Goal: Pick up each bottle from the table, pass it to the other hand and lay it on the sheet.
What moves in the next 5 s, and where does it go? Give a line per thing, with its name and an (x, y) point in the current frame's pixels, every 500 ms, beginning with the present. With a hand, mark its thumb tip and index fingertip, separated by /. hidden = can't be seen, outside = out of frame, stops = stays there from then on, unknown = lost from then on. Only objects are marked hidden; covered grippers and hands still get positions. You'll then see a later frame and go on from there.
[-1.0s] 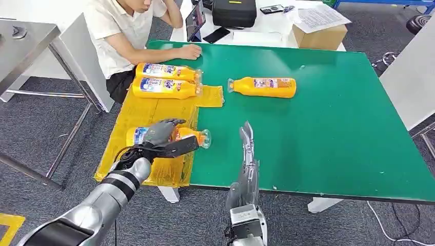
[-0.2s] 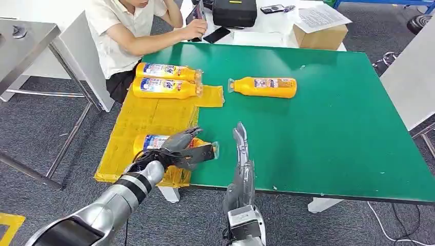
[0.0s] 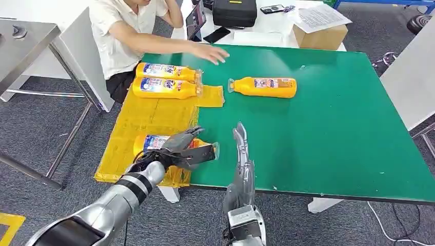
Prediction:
orange detergent bottle: (175, 147) (175, 147) (175, 147) (170, 132) (166, 117) (161, 101) stops
orange detergent bottle: (263, 87) (270, 91) (270, 154) (269, 154) (268, 154) (268, 155) (268, 152) (269, 149) (269, 144) (267, 142) (241, 137)
left robot hand: (204, 147)/(203, 128) (207, 139)/(181, 101) (205, 152)/(181, 118) (213, 161)/(191, 122) (222, 170)/(200, 127) (230, 179)/(210, 132) (230, 181)/(210, 134) (229, 183)/(210, 137) (232, 185)/(213, 137) (232, 184)/(215, 137) (224, 179)/(207, 145)
right robot hand: (230, 186)/(235, 129) (228, 190)/(247, 132) (237, 185)/(263, 141) (248, 180)/(269, 140) (259, 175)/(276, 138) (271, 170)/(282, 136) (275, 167)/(285, 136) (280, 164)/(288, 136) (285, 157)/(290, 135) (287, 154)/(289, 136) (258, 158)/(260, 130)
human hand on the left: (220, 51)/(230, 55) (239, 90)/(249, 87) (229, 144)/(243, 142) (215, 106)/(226, 106) (201, 69)/(209, 71) (187, 31)/(192, 35) (192, 37)/(197, 41) (196, 43)/(201, 47) (199, 47)/(203, 52) stops

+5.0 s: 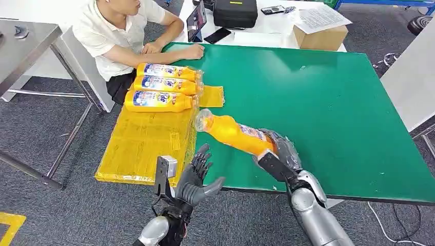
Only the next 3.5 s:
orange detergent bottle: (241, 137) (226, 145) (212, 154) (195, 151) (177, 141) (158, 132) (155, 130) (161, 133)
left robot hand: (224, 179)/(207, 145) (221, 173)/(202, 137) (218, 167)/(198, 129) (205, 157)/(182, 126) (186, 144)/(160, 125) (166, 130)/(137, 123) (163, 130)/(146, 121) (170, 138)/(177, 119)
right robot hand: (258, 158)/(260, 130) (241, 168)/(244, 138) (224, 178)/(227, 146) (219, 185)/(224, 149) (221, 191)/(230, 148) (223, 196)/(236, 148) (243, 191)/(265, 141) (277, 179)/(311, 130)

